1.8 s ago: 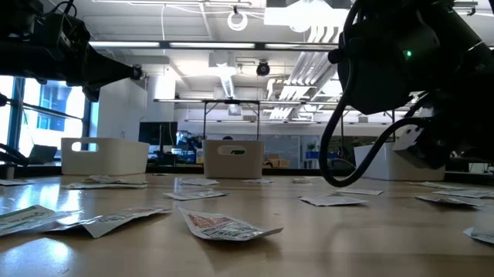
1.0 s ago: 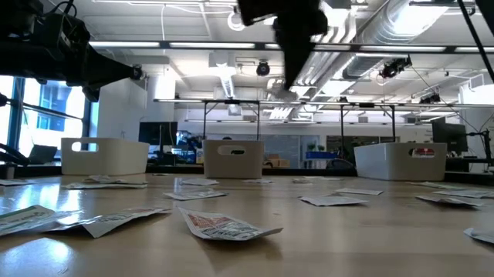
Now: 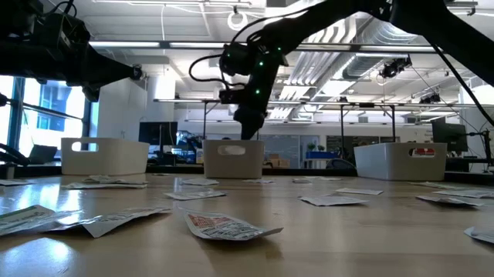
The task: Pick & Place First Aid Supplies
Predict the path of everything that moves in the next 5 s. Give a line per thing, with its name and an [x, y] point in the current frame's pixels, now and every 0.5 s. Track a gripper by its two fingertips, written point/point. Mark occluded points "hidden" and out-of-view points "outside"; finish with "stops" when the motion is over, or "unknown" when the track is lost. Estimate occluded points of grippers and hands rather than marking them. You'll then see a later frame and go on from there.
white packet with green print: [435, 185] [435, 185] [435, 185] [435, 185] [435, 185] [435, 185] [435, 185] [435, 185] [434, 185] [426, 184] [387, 176]
robot's right gripper: [244, 143]/[244, 143] [243, 143]/[243, 142] [262, 97]/[263, 96] [358, 118]/[353, 117] [457, 162]/[452, 159] [443, 164]/[443, 163] [446, 184]/[448, 184] [447, 189]/[448, 187] [438, 188]/[438, 187] [437, 192]/[437, 191] [386, 162]/[386, 162]

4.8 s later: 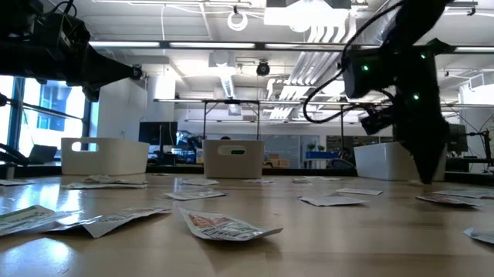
white packet with green print: [421, 182] [336, 167] [252, 152] hidden hidden hidden hidden hidden hidden hidden hidden
white packet with red print: [225, 226] [225, 226] [225, 226] [225, 226] [225, 226] [225, 226] [225, 226] [223, 226] [217, 225] [211, 224] [195, 217]
robot's right gripper: [424, 182]/[424, 182] [289, 111]/[289, 111] [230, 127]/[230, 127] [240, 154]/[241, 154] [228, 125]/[234, 125] [164, 96]/[172, 100] [176, 119]/[180, 120] [186, 203]/[184, 197] [186, 205]/[179, 199] [194, 249]/[183, 239] [204, 263]/[202, 260]

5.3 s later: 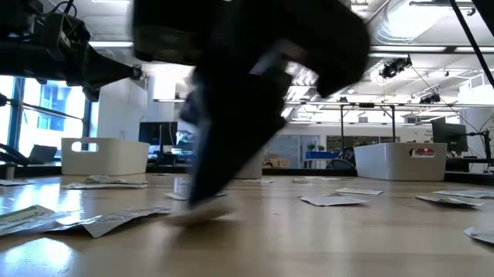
white packet with red print: [199, 212] [257, 134] [311, 84] [371, 100] [389, 140] hidden hidden hidden hidden hidden hidden
white packet with red print: [449, 201] [449, 201] [449, 201] [449, 201] [449, 201] [449, 201] [449, 201] [449, 201] [448, 201] [443, 198] [426, 197]
robot's right gripper: [200, 209]/[200, 209] [235, 75]/[235, 75] [318, 66]/[318, 66] [379, 84]/[379, 84] [389, 131]/[389, 131] [386, 132]/[393, 128] [359, 110]/[360, 114] [480, 190]/[456, 188] [446, 217]/[431, 210] [436, 213]/[435, 212] [396, 158]/[395, 158]

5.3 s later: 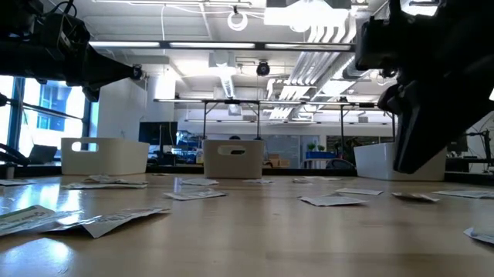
white packet with red print: [415, 197] [415, 197] [415, 196] [415, 196] [412, 195] [397, 173] [387, 143] [385, 117] hidden hidden hidden
robot's right gripper: [401, 174]/[396, 174] [401, 187]/[396, 184] [396, 191]/[393, 187] [389, 184]/[389, 180] [394, 196]/[395, 193] [390, 181]/[391, 181] [369, 114]/[369, 114] [376, 116]/[376, 116] [395, 142]/[395, 142] [391, 141]/[396, 139] [306, 121]/[312, 124]

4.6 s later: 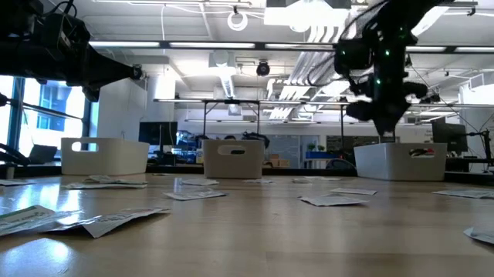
small white sachet: [302, 181] [302, 181] [302, 181] [307, 182] [319, 184] [319, 184] [318, 184] [329, 162] [359, 134] [387, 140] hidden
robot's right gripper: [380, 135]/[387, 131] [301, 129]/[306, 131] [293, 178]/[299, 176] [306, 185]/[307, 185] [313, 157]/[313, 158] [319, 185]/[318, 182] [322, 195]/[322, 193] [320, 170]/[320, 169] [362, 118]/[363, 118] [388, 141]/[389, 141] [387, 129]/[396, 128]

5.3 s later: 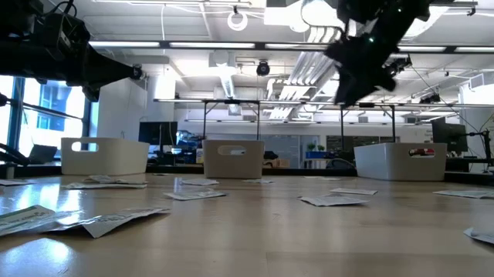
white first aid packet: [258, 181] [258, 181] [258, 181] [255, 181] [251, 180] [251, 179] [257, 154] [252, 112] [241, 72] [211, 56] [184, 43]
robot's left gripper: [132, 76]/[132, 76] [132, 76]/[132, 76] [132, 76]/[132, 76] [132, 76]/[132, 76] [132, 76]/[132, 76] [132, 76]/[132, 76] [132, 76]/[132, 76] [133, 71]/[133, 71] [137, 78]/[137, 78] [150, 60]/[145, 50] [160, 62]/[151, 50]
robot's right gripper: [332, 106]/[339, 109] [296, 141]/[301, 143] [280, 123]/[287, 126] [272, 164]/[282, 164] [262, 183]/[271, 182] [270, 194]/[270, 194] [271, 156]/[271, 156] [261, 90]/[262, 90] [248, 66]/[248, 66] [216, 52]/[216, 52] [197, 36]/[197, 36]

